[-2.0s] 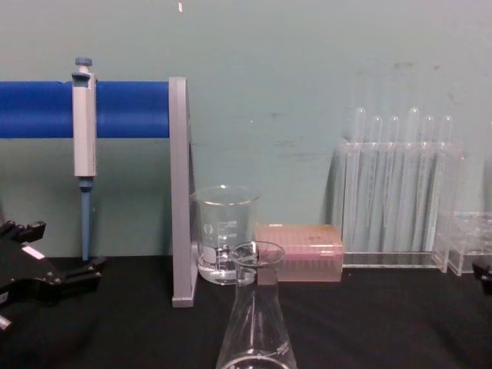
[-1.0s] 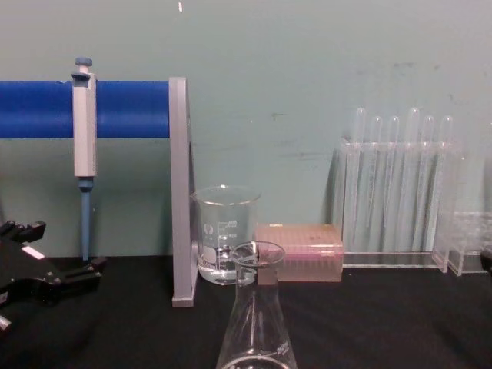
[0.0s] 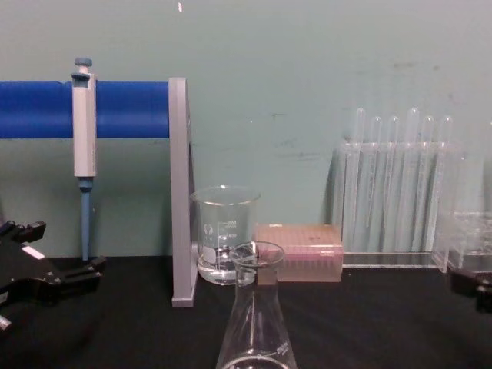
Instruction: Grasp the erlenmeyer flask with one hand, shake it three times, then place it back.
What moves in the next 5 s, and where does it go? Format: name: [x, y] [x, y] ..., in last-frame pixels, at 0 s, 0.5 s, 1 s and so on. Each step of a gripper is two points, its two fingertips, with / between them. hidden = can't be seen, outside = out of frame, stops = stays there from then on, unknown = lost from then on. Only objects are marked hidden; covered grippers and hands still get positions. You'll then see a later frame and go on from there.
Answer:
robot's right gripper: [457, 277]/outside [383, 296]/[420, 251] [328, 312]/[361, 264] [292, 306]/[324, 260] [259, 293]/[291, 251] [238, 292]/[272, 250] [227, 294]/[262, 253] [220, 299]/[255, 257] [221, 299]/[256, 257] [221, 298]/[256, 257] [225, 290]/[250, 262]

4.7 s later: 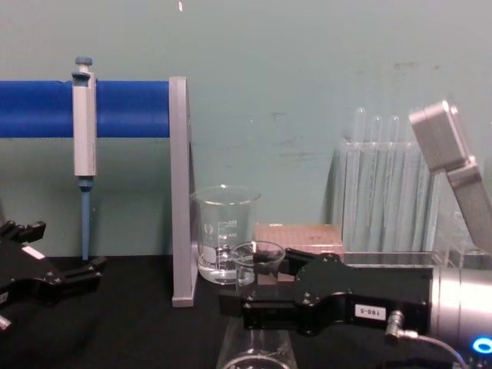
glass erlenmeyer flask: [258, 331] [258, 330] [259, 329] [261, 299] [273, 247] [290, 202] [274, 209] [227, 224] [215, 227] [348, 194] [437, 190]
robot's right gripper: [221, 296]/[255, 258] [229, 286]/[247, 265] [230, 285]/[246, 266] [232, 273]/[249, 255] [253, 177]/[271, 164] [278, 140]/[298, 130] [253, 149]/[273, 138] [157, 173]/[179, 156] [182, 161]/[204, 146] [341, 130]/[365, 120] [448, 129]/[477, 121]

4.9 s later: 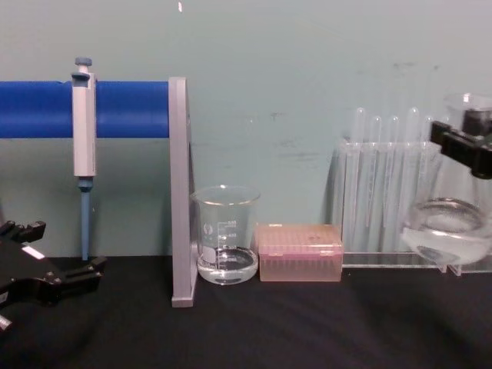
glass erlenmeyer flask: [454, 186] [369, 205] [284, 223] [307, 214] [357, 199] [348, 203] [324, 212] [295, 222] [254, 233] [252, 244] [261, 272]
robot's right gripper: [442, 128]/[471, 120] [396, 138]/[422, 129] [262, 160]/[286, 149] [215, 168]/[239, 155] [319, 142]/[342, 132] [430, 132]/[456, 124] [380, 141]/[404, 133] [265, 161]/[288, 151] [232, 169]/[256, 158] [226, 178]/[249, 166] [237, 215]/[258, 200]

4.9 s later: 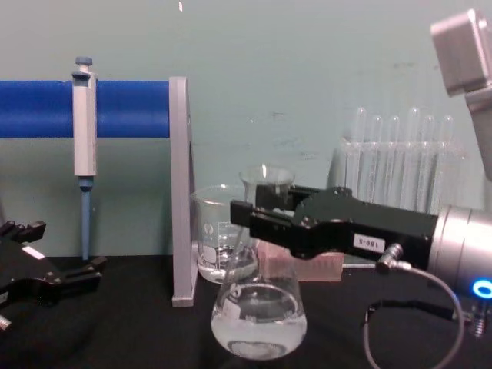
glass erlenmeyer flask: [261, 268] [262, 285] [263, 302] [264, 318] [264, 325] stops
robot's right gripper: [236, 207]/[257, 193] [238, 243]/[259, 227] [236, 258]/[256, 242] [235, 268]/[255, 251] [235, 276]/[255, 260] [238, 280]/[258, 264] [237, 280]/[257, 264] [237, 281]/[257, 264] [229, 289]/[264, 260] [226, 292]/[269, 256] [234, 291]/[277, 255]

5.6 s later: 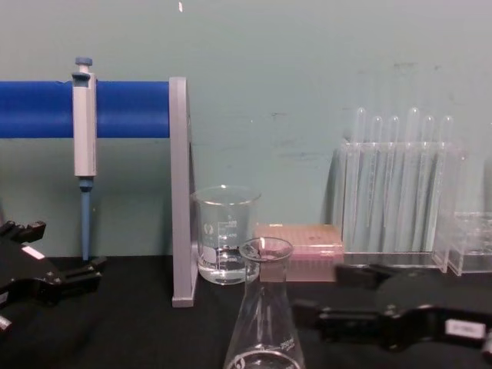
robot's right gripper: [296, 310]/[336, 272] [387, 224]/[436, 199] [407, 234]/[460, 218] [400, 255]/[451, 241] stops

